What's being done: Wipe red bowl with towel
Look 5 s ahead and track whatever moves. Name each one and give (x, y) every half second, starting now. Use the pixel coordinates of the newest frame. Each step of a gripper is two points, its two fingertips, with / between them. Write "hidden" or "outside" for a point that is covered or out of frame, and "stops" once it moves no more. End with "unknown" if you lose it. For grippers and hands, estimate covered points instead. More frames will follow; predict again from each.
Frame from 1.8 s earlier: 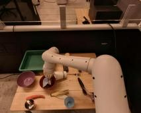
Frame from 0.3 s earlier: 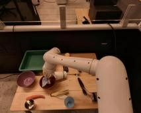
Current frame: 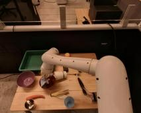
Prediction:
blue-gray towel: (44, 82) (44, 85) (48, 86) (52, 82) (47, 81) (45, 83) (45, 86) (49, 85) (50, 83) (42, 83) (40, 86)
robot's right gripper: (43, 77)/(42, 77) (42, 81)/(41, 81) (47, 83)/(46, 83) (52, 78)/(51, 78) (47, 76)/(46, 76) (42, 78)/(41, 78) (43, 82)/(42, 82) (49, 83)/(48, 83) (50, 78)/(50, 78) (40, 77)/(39, 77) (37, 81)/(36, 81)

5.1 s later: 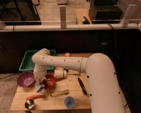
blue-gray towel: (40, 87) (49, 88) (48, 83) (45, 80) (44, 81) stops
robot's right gripper: (38, 82)/(37, 82) (47, 83)/(46, 83) (47, 77)/(46, 77) (42, 76)/(41, 76) (41, 77)/(40, 77) stops

